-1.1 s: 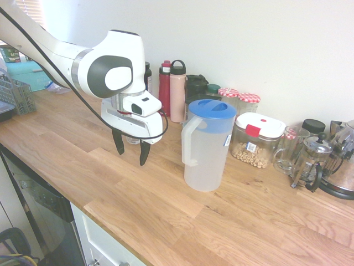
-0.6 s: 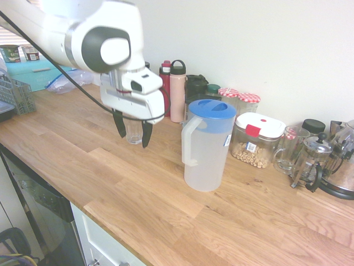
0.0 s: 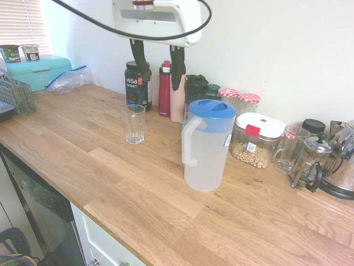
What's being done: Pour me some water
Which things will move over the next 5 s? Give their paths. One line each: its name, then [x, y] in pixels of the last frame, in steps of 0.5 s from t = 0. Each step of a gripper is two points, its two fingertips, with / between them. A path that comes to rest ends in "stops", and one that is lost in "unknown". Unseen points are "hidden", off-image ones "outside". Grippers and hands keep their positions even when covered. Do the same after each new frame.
translucent pitcher with blue lid: [207, 145] [207, 145] [207, 145] [207, 145] [207, 145] [206, 145] [204, 142] [199, 126] [180, 104] [149, 97] [141, 106]
gripper: [174, 87]/[148, 79] [200, 107]/[170, 97] [203, 133]/[176, 122] [204, 142]/[177, 130] [199, 144]/[178, 134] [194, 141]/[184, 136] [190, 138]/[188, 137] [195, 120]/[193, 119] [183, 93]/[180, 93] [152, 78]/[149, 78] [144, 83]/[141, 83]

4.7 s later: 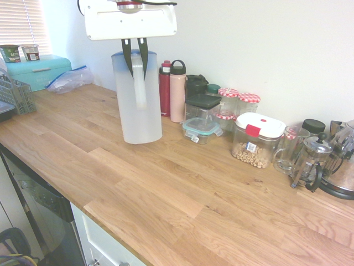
translucent pitcher with blue lid: [138, 97] [142, 110] [145, 113] [147, 116] [149, 118] [145, 114] [134, 98] [139, 97] [167, 114] [189, 122] [198, 134]
gripper: [142, 77]/[140, 77] [147, 84]/[144, 84] [146, 88]/[144, 89] [153, 91]/[151, 92] [149, 88]/[147, 89] [149, 87]/[147, 88] [138, 71]/[136, 72] [151, 70]/[148, 71] [169, 104]/[166, 103] [193, 115]/[191, 115] [204, 133]/[202, 132]

